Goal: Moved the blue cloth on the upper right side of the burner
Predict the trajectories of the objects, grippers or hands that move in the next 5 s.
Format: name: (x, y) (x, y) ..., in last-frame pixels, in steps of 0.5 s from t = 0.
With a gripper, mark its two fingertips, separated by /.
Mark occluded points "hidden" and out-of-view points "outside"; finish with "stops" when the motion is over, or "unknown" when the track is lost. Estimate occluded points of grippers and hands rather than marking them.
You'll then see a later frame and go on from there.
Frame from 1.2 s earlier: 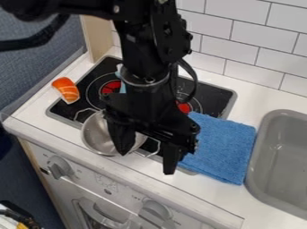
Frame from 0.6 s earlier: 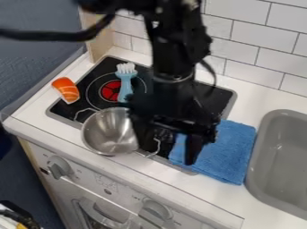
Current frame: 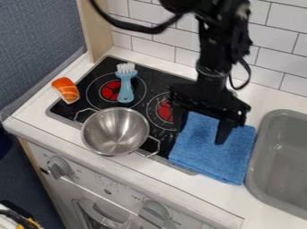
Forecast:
blue cloth: (214, 147) (214, 147) (215, 146) (212, 140) (207, 130) (202, 120) (195, 109) (190, 99) (186, 95) (181, 93) (177, 91)
black robot gripper: (179, 131)/(219, 143) (183, 141)/(220, 154) (186, 142)/(222, 153) (185, 134)/(219, 145) (182, 123)/(215, 133) (180, 111)/(210, 121) (173, 98)/(202, 107) (168, 88)/(195, 96) (164, 84)/(191, 93) (159, 78)/(188, 86) (158, 68)/(188, 75)

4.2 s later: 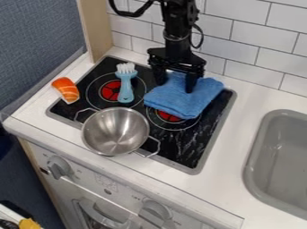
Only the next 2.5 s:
blue cloth: (184, 94) (180, 92) (175, 90) (174, 90) (173, 92) (173, 93)
black robot gripper: (160, 84)/(189, 92) (159, 74)/(188, 82) (157, 64)/(188, 71) (155, 62)/(186, 69) (151, 64)/(183, 73) (148, 65)/(181, 76)

